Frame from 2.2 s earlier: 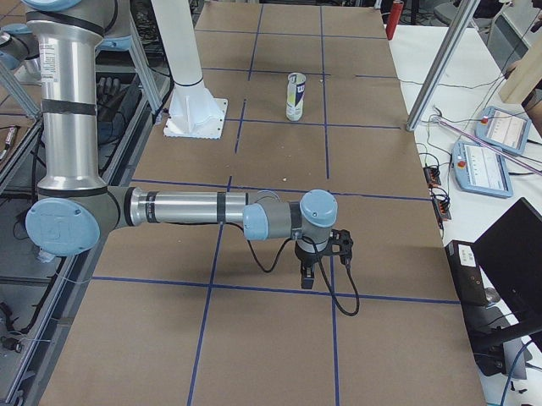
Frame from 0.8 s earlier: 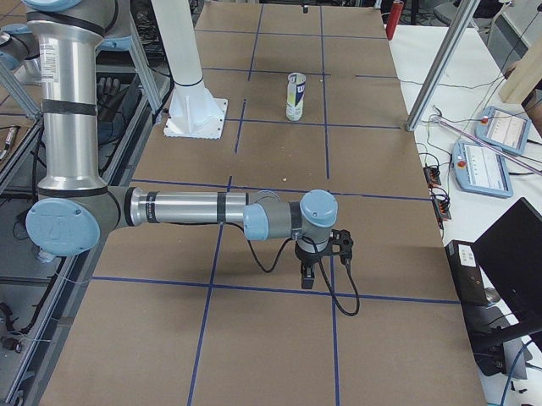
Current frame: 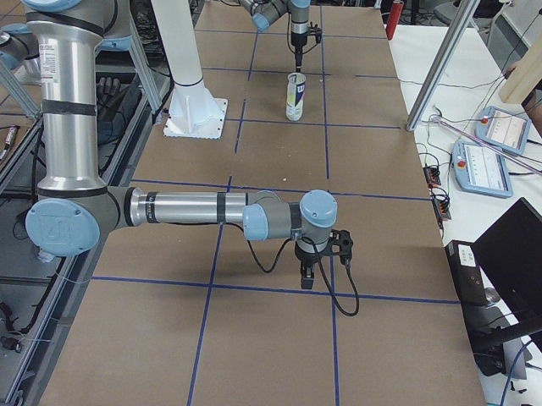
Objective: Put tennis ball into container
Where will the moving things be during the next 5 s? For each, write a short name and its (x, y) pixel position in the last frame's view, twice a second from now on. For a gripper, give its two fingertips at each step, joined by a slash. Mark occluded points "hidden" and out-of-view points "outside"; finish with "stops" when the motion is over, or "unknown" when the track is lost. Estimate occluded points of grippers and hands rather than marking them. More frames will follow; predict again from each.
left gripper: (298, 74)/(298, 67) (299, 80)/(299, 73) (299, 86)/(299, 80) (299, 88)/(299, 82) (300, 89)/(300, 83) (299, 79)/(299, 73) (300, 69)/(300, 63) (302, 65)/(302, 59) (305, 62)/(305, 55) (305, 66)/(305, 59) (304, 71)/(304, 64)

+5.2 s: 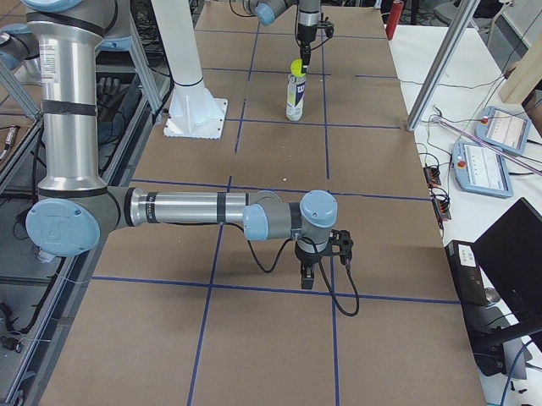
yellow tennis ball: (299, 68) (298, 73) (297, 79) stops
left gripper: (304, 73)/(304, 66) (304, 67)/(304, 60) (304, 61)/(304, 54) outside outside outside outside outside outside outside outside

